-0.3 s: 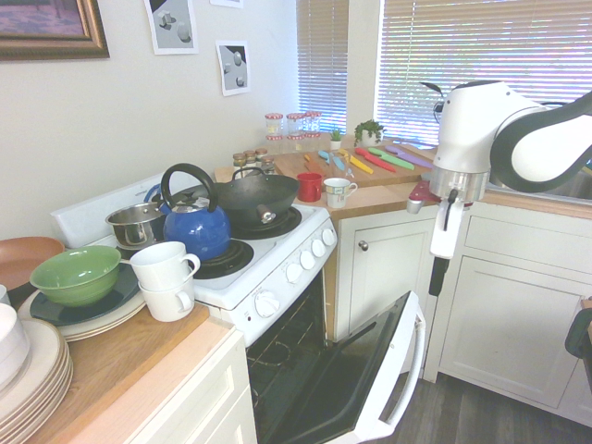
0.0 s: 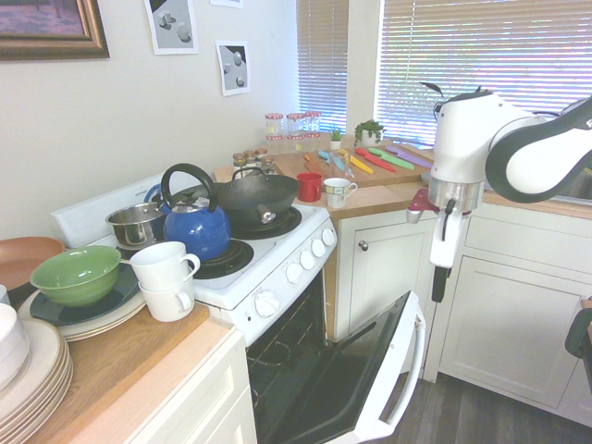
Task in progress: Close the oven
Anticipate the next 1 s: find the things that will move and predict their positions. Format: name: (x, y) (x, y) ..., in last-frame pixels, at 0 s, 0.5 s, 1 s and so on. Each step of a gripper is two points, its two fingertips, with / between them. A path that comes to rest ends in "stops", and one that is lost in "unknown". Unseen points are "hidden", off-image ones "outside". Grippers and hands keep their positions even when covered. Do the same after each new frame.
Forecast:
robot gripper: (437, 302)/(447, 277) (454, 361)/(463, 331) (460, 436)/(468, 401)

